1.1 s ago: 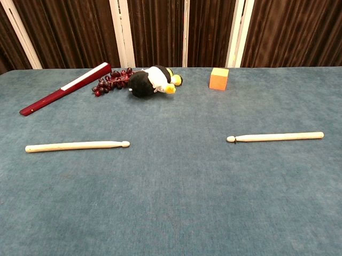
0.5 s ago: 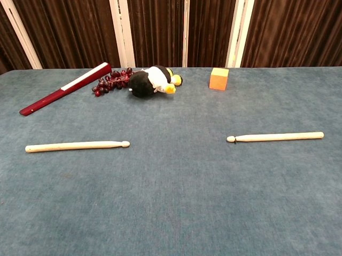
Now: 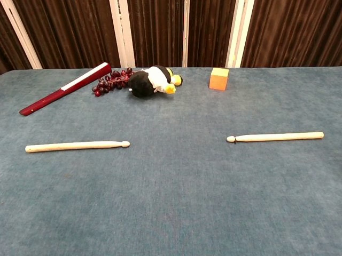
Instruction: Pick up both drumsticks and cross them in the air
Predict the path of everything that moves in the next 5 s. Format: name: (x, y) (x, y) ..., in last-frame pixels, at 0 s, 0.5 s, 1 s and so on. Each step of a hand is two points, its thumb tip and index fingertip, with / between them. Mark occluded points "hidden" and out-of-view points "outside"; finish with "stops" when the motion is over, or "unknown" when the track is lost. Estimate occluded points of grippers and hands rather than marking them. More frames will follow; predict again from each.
wooden drumstick with dark neck band: (276, 137) (276, 137) (276, 137) (276, 137) (276, 138) (278, 138) (274, 125) (273, 108) (278, 95) (280, 98) (283, 97)
left robot hand: outside outside outside outside outside outside outside outside (7, 124)/(28, 97) (50, 150)/(64, 132) (59, 155)/(66, 143)
right robot hand: outside (341, 117)/(337, 99) (320, 133)/(312, 118) (304, 142)/(297, 129) (297, 144)/(294, 133) (296, 145)/(297, 137) (291, 135)/(293, 126) (291, 121)/(294, 111) (296, 109)/(300, 100) (297, 112)/(301, 102) (300, 111)/(305, 102)

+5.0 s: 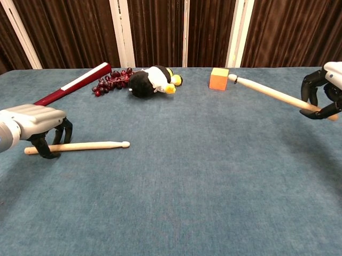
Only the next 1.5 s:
wooden drumstick with dark neck band: (283, 97) (283, 98) (269, 81) (239, 48)
plain wooden drumstick: (77, 147) (82, 133) (117, 83) (174, 42)
left robot hand: (59, 155)/(66, 143) (71, 144)/(72, 135) (101, 99)/(100, 89) (151, 63)/(151, 52)
right robot hand: (300, 111)/(305, 102) (300, 112)/(305, 103) (287, 97)/(292, 87) (260, 68)/(267, 58)

